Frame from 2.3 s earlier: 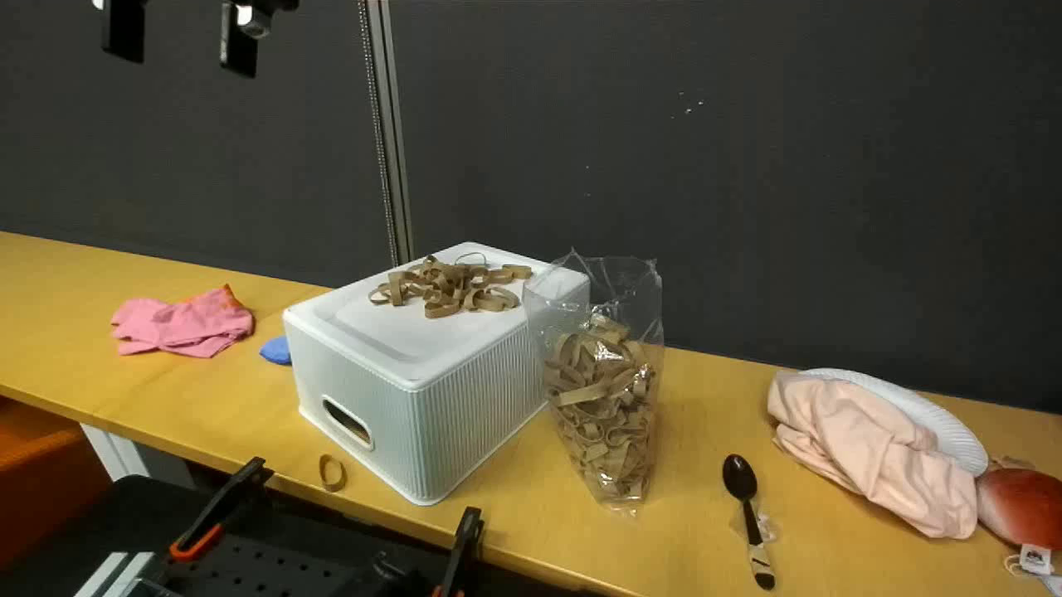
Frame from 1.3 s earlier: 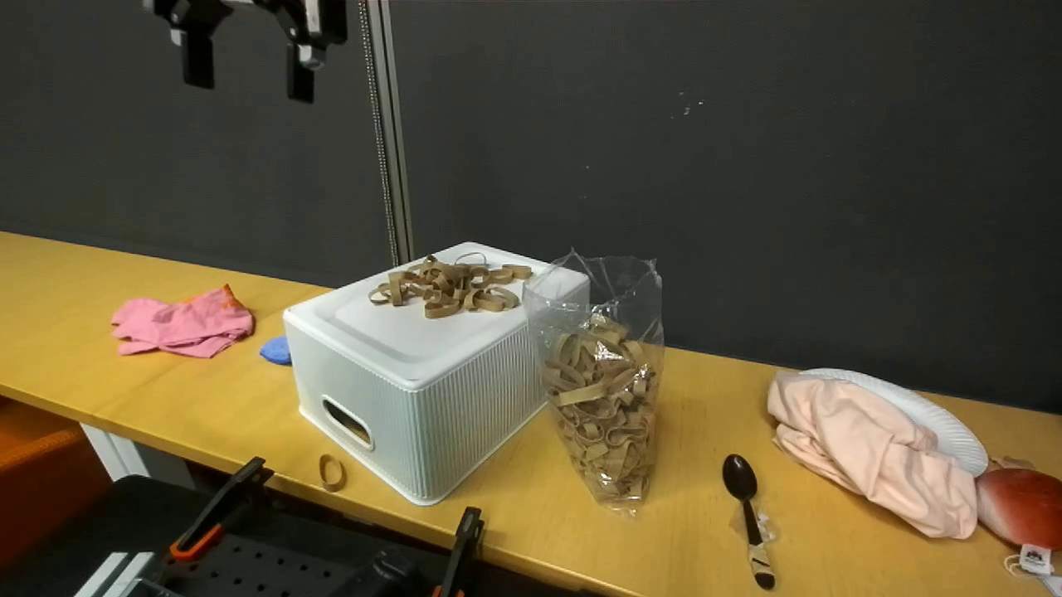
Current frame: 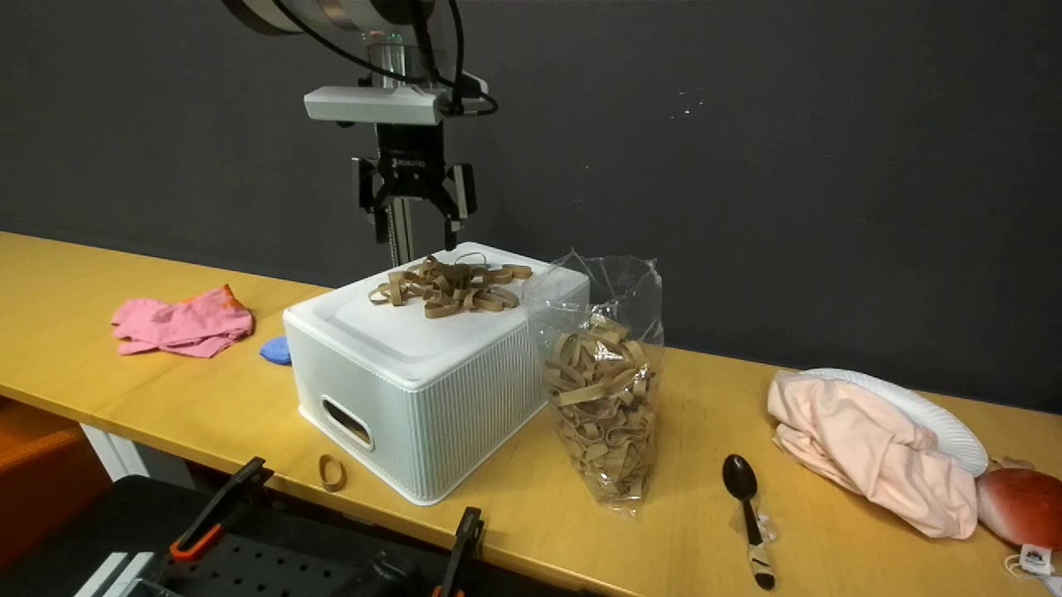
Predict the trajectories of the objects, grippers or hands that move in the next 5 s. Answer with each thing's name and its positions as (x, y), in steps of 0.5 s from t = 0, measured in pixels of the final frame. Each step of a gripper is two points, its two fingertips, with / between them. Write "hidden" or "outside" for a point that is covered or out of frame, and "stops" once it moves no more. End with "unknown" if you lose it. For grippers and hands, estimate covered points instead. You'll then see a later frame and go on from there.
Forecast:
large bunch of tan rubber bands: (448, 285) (448, 285) (448, 285) (448, 286) (448, 288) (448, 288) (445, 273) (447, 223) (475, 177) (524, 213) (554, 232)
gripper: (450, 249)/(388, 244) (465, 272)/(404, 269) (475, 290)/(416, 288) (477, 290)/(419, 288) (478, 291)/(421, 289) (465, 296)/(438, 296) (454, 289)/(449, 289) (447, 221)/(440, 222) (484, 183)/(477, 183) (527, 226)/(519, 226) (561, 242)/(554, 242)

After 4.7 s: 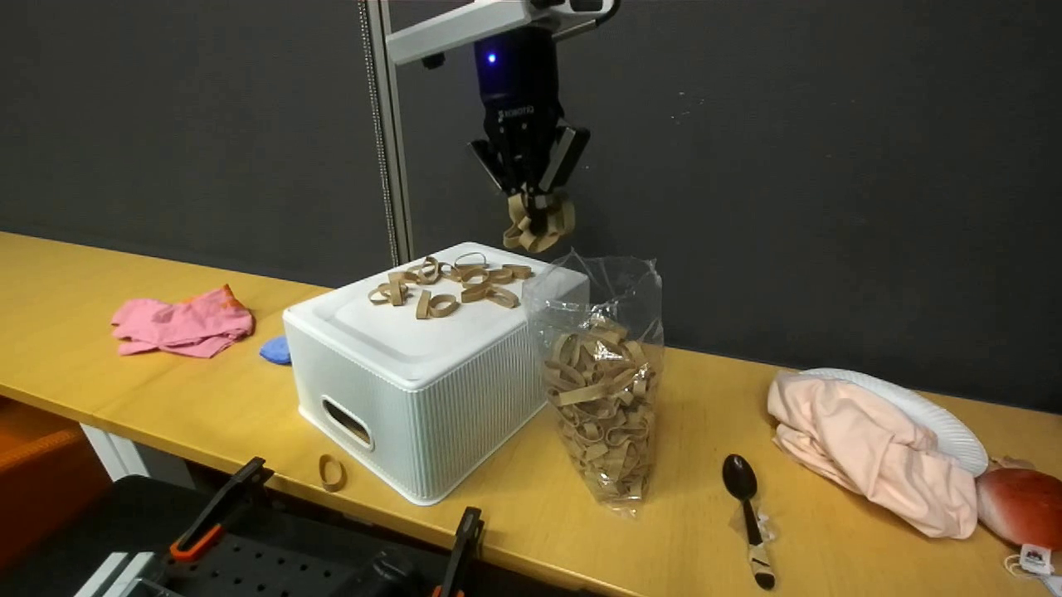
large bunch of tan rubber bands: (539, 222) (562, 237) (575, 254) (606, 273) (649, 282) (619, 271) (588, 260) (574, 260) (575, 265) (581, 266) (589, 334)
gripper: (540, 232)/(533, 232) (568, 248)/(561, 248) (573, 264)/(566, 264) (594, 284)/(587, 283) (688, 302)/(678, 302) (667, 270)/(658, 271) (590, 261)/(583, 261) (575, 271)/(569, 271) (578, 273)/(571, 273) (583, 274)/(575, 274) (611, 273)/(567, 271)

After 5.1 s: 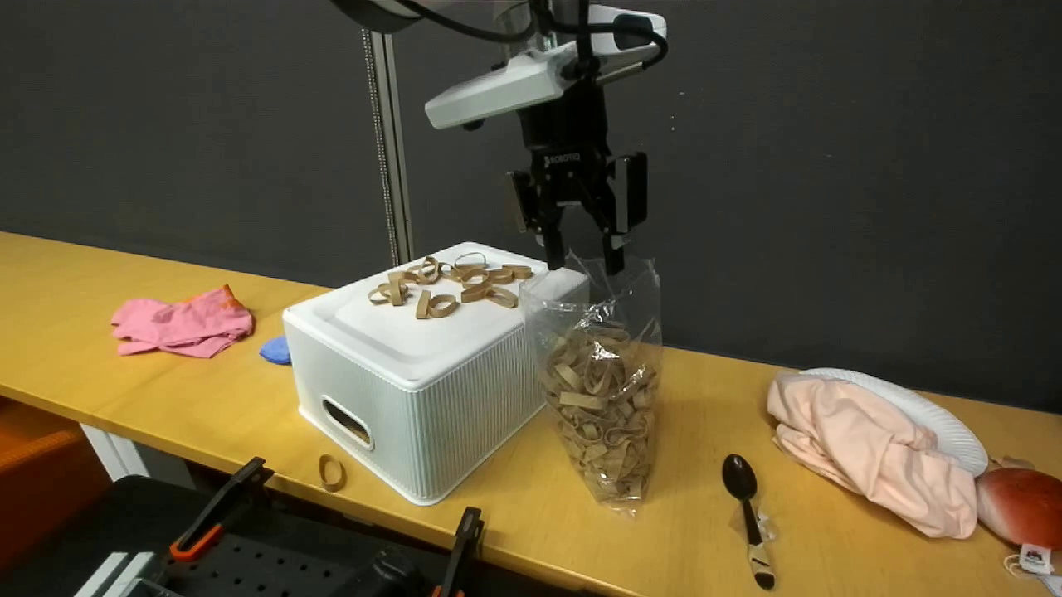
gripper: (618, 271)/(563, 268) (610, 243)/(539, 241) (513, 205)/(451, 202) (467, 197)/(407, 191) (468, 193)/(407, 187) (447, 216)/(390, 208) (426, 263)/(371, 253) (427, 286)/(373, 276) (429, 300)/(376, 290) (436, 300)/(383, 290) (439, 302)/(386, 291)

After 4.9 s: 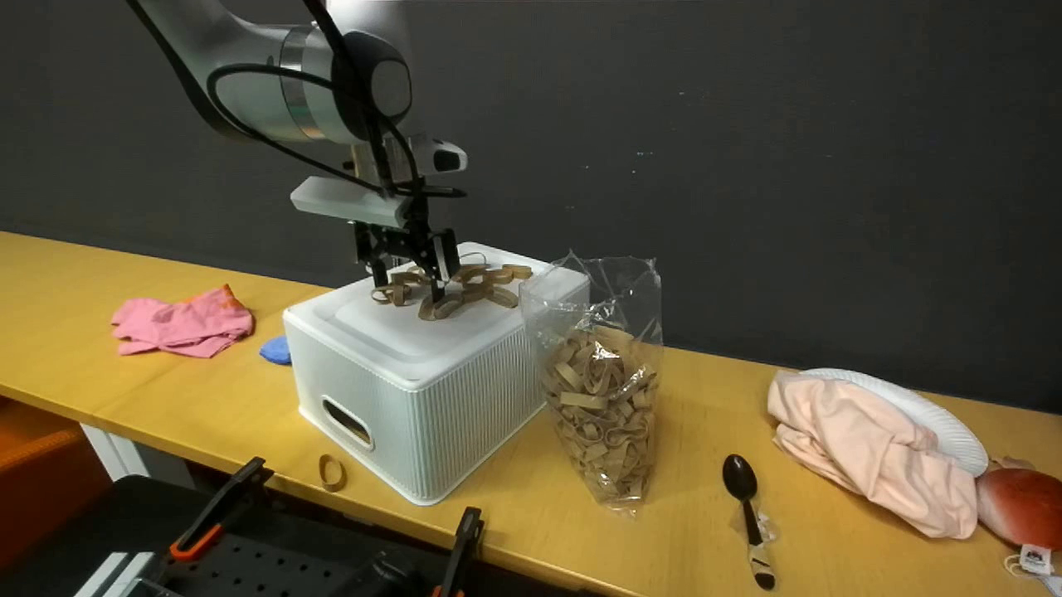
small bunch of tan rubber bands: (403, 294) (408, 295) (412, 294) (444, 266) (477, 243) (509, 249) (542, 255) (568, 261) (573, 266) (578, 269) (582, 282)
gripper: (438, 301)/(385, 290) (433, 304)/(397, 297) (417, 299)/(412, 298) (430, 275)/(428, 275) (493, 238)/(490, 238) (567, 255)/(565, 254) (571, 248)/(569, 247) (580, 267)/(577, 266) (589, 283)/(586, 282) (587, 262)/(585, 261) (592, 250)/(579, 247)

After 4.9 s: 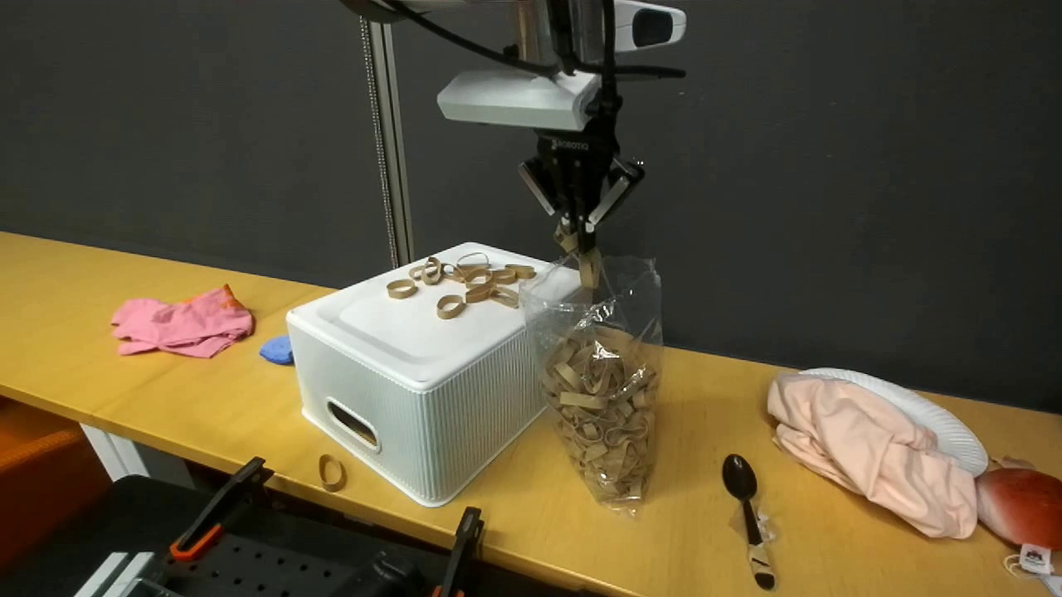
small bunch of tan rubber bands: (581, 257) (584, 345) stops
pair of tan rubber bands: (491, 279) (491, 279) (491, 279) (491, 279) (491, 279) (491, 279) (491, 279) (489, 279) (486, 279) (487, 269) (492, 246)
gripper: (588, 249)/(585, 248) (605, 250)/(564, 240) (576, 229)/(514, 215) (535, 227)/(479, 216) (516, 252)/(464, 241) (517, 261)/(465, 249) (515, 274)/(464, 262) (510, 281)/(467, 270) (494, 282)/(481, 279) (487, 270)/(485, 270) (488, 231)/(486, 231)

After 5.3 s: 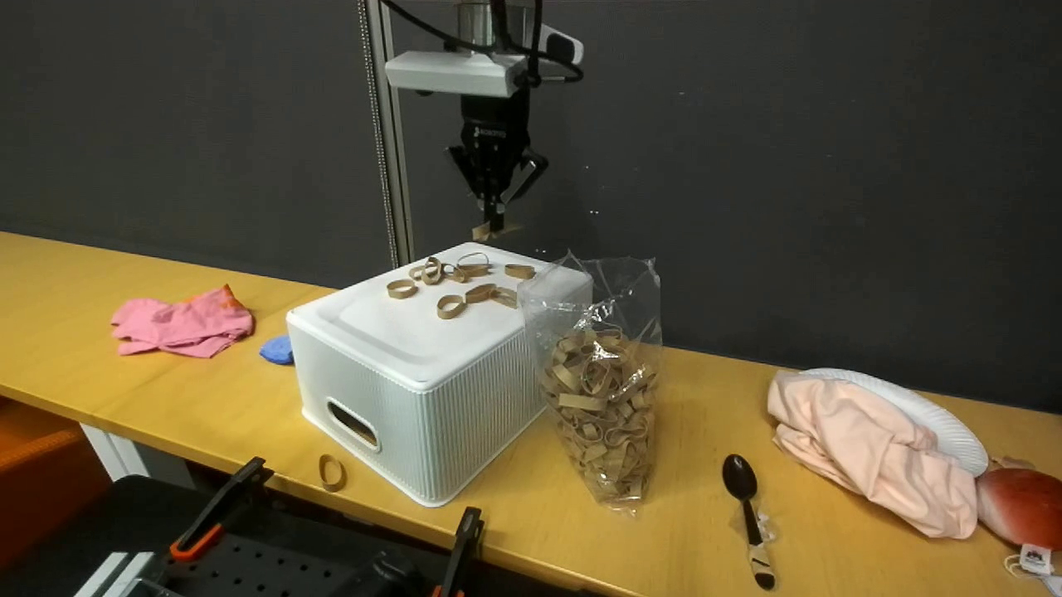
pair of tan rubber bands: (496, 231) (534, 241) (568, 272) (582, 304) (580, 334) stops
gripper: (496, 231)/(494, 230) (534, 241)/(532, 241) (573, 276)/(571, 275) (600, 299)/(573, 290) (629, 296)/(561, 275) (580, 254)/(512, 238) (515, 233)/(459, 223) (480, 255)/(429, 247) (461, 261)/(411, 254) (455, 267)/(418, 261) (445, 269)/(436, 268)

